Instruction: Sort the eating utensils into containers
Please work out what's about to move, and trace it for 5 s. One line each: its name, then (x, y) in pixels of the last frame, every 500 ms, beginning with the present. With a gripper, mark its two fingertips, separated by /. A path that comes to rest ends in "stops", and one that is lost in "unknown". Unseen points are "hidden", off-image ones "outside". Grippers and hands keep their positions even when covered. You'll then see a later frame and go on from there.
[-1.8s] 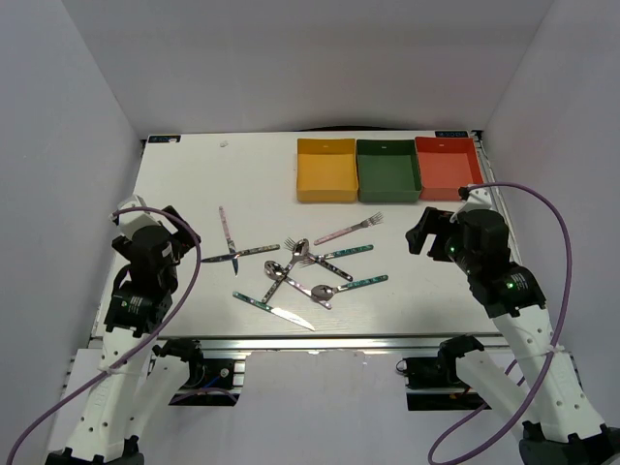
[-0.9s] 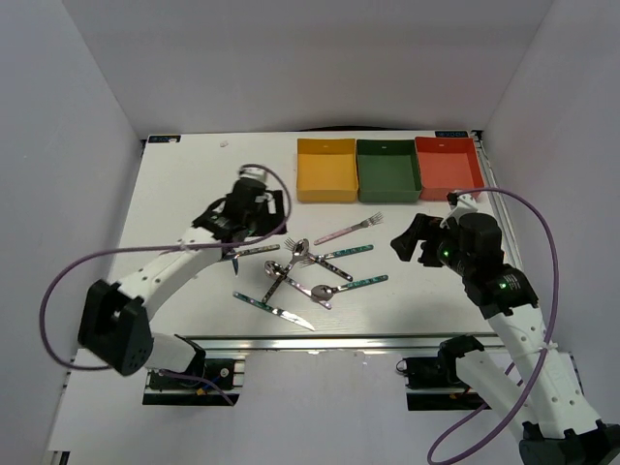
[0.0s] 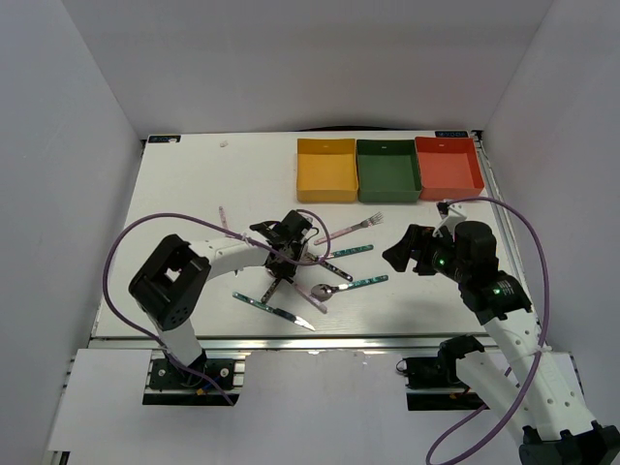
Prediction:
black-handled spoon: (285, 269) (281, 268) (276, 263) (288, 236) (301, 222) (312, 201) (322, 155) (325, 160) hidden hidden (320, 172)
robot's left gripper: (280, 269)/(289, 272) (283, 266)/(287, 268) (272, 262)/(276, 263) (284, 233)/(288, 233) (310, 225)/(314, 223) (289, 217)/(318, 208) (204, 224)/(240, 216) (207, 241)/(242, 238) (194, 243)/(230, 236) (177, 244)/(213, 234) (178, 244)/(214, 234)
robot's right gripper: (384, 252)/(409, 253) (383, 254)/(408, 254) (378, 254)/(403, 254) (333, 265)/(349, 261) (301, 252)/(314, 249) (312, 238)/(313, 238) (330, 160)/(331, 159) (332, 176)/(339, 170) (325, 182)/(338, 172) (289, 286)/(300, 270) (291, 285)/(291, 285)

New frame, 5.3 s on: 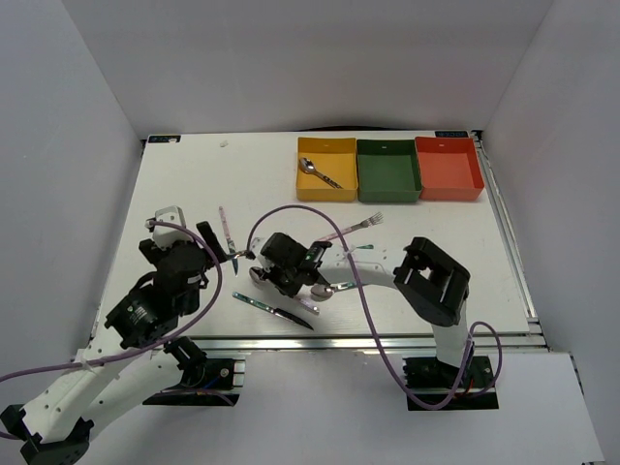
pink-handled spoon: (283, 290) (289, 192) (323, 155) (327, 171) (327, 171) (327, 171) (327, 171) (327, 171) (327, 171) (327, 171) hidden
green-handled spoon: (347, 287) (347, 287) (347, 287) (347, 287) (347, 287) (346, 286) (340, 285) (324, 252) (303, 136) (322, 143) hidden
robot's right gripper: (283, 289)/(283, 288) (294, 175)/(295, 174) (318, 148)/(319, 147) (323, 154)/(336, 141) (329, 227)/(339, 210) (361, 287)/(369, 271) (350, 287)/(354, 278) (340, 296)/(341, 294) (316, 186)/(318, 185) (317, 151)/(319, 150) (321, 161)/(337, 148)

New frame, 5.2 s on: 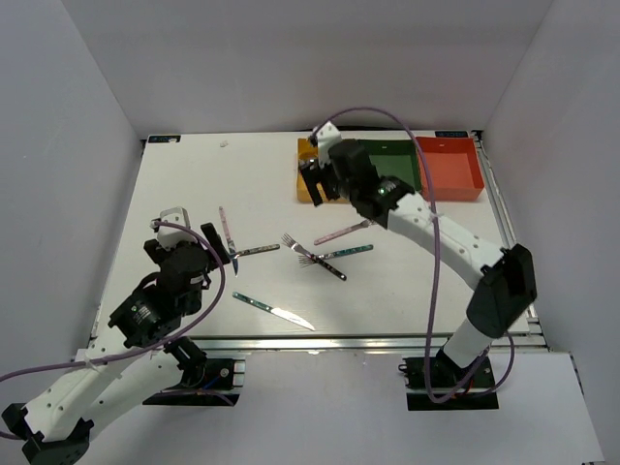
black-handled fork: (314, 257) (314, 257) (313, 258) (341, 189) (372, 154) (383, 167) stops
green-handled fork: (336, 255) (336, 255) (336, 255) (336, 255) (336, 255) (336, 255) (336, 255) (336, 255) (334, 243) (345, 212) (381, 161)
robot's left gripper: (181, 245)/(217, 236) (181, 245)/(216, 236) (180, 245)/(216, 236) (180, 245)/(215, 235) (184, 245)/(220, 236) (191, 244)/(226, 238) (190, 244)/(226, 238) (190, 244)/(226, 237) (190, 244)/(226, 237) (190, 244)/(226, 237) (195, 244)/(231, 239)
robot's right gripper: (313, 187)/(339, 171) (326, 262)/(336, 253) (325, 268)/(328, 265) (326, 217)/(327, 216) (389, 163)/(390, 162) (385, 178)/(404, 161) (333, 209)/(350, 186) (342, 266)/(350, 246) (335, 264)/(335, 264) (360, 178)/(361, 176) (388, 168)/(390, 166)

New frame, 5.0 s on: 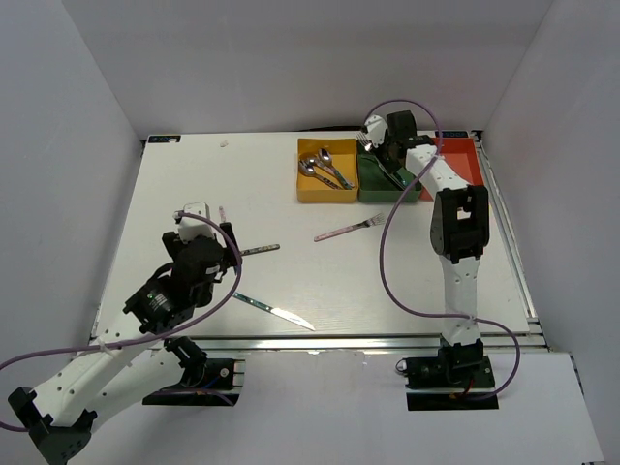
green-handled fork: (381, 160) hidden (385, 172) stops
pink-handled fork: (350, 228) (350, 228) hidden (350, 228) (355, 235) (367, 216) (376, 181) (384, 165) (388, 171) stops
robot's left gripper: (195, 244)/(231, 239) (196, 244)/(232, 239) (194, 244)/(229, 238) (189, 244)/(225, 237) (191, 244)/(227, 238) (192, 244)/(228, 238) (194, 244)/(229, 239) (199, 244)/(235, 239) (212, 222)/(245, 211) (213, 219)/(236, 211) (221, 218)/(226, 216)
robot's right gripper: (387, 167)/(389, 165) (386, 167)/(410, 153) (341, 208)/(369, 219) (334, 224)/(353, 238) (352, 234)/(354, 235) (370, 226)/(372, 227) (388, 166)/(390, 165) (383, 173)/(399, 154) (382, 141)/(414, 131) (361, 257)/(387, 252) (369, 255)/(395, 249)

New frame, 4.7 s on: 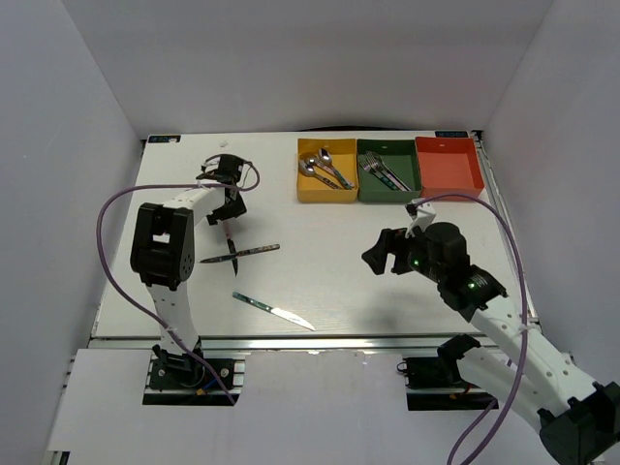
pink-handled knife: (229, 240) (233, 235) (219, 221) (224, 209) (313, 242) (330, 235) (406, 151) (429, 152) (439, 168) stops
black-handled knife: (241, 253) (255, 245) (265, 242) (271, 264) stops
robot's left gripper: (214, 222)/(233, 216) (218, 217)/(221, 215) (193, 193)/(195, 191) (222, 175)/(226, 174) (319, 210)/(321, 210) (321, 210)/(335, 208) (253, 209)/(286, 209) (237, 252)/(269, 257) (235, 251)/(267, 254) (254, 232)/(285, 232) (277, 235)/(294, 237)
robot's right gripper: (363, 255)/(388, 249) (371, 253)/(397, 248) (371, 254)/(397, 251) (338, 250)/(353, 243) (312, 245)/(328, 240) (322, 228)/(323, 228) (407, 140)/(409, 139) (430, 141)/(431, 140) (441, 152)/(466, 142) (438, 105)/(473, 101) (378, 208)/(401, 205)

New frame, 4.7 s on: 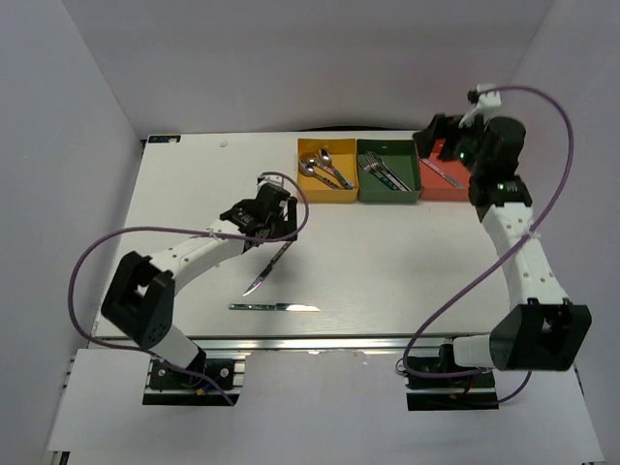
black-handled knife: (271, 264) (275, 264) (279, 262) (286, 255) (305, 250) (332, 238) (383, 184) (425, 157) (445, 171) hidden (451, 178)
robot's left gripper: (260, 231)/(290, 231) (281, 236)/(294, 237) (283, 232)/(287, 232) (284, 219)/(287, 219) (310, 206)/(313, 205) (303, 206)/(328, 199) (235, 222)/(268, 221) (223, 247)/(256, 248) (220, 246)/(254, 247) (183, 249)/(217, 238) (131, 259)/(161, 233)
robot's right gripper: (415, 134)/(445, 130) (381, 207)/(405, 203) (383, 216)/(405, 213) (351, 250)/(368, 246) (316, 229)/(332, 224) (316, 217)/(316, 217) (407, 123)/(408, 122) (426, 148)/(428, 147) (427, 150)/(451, 136) (349, 176)/(377, 163) (254, 290)/(261, 269)

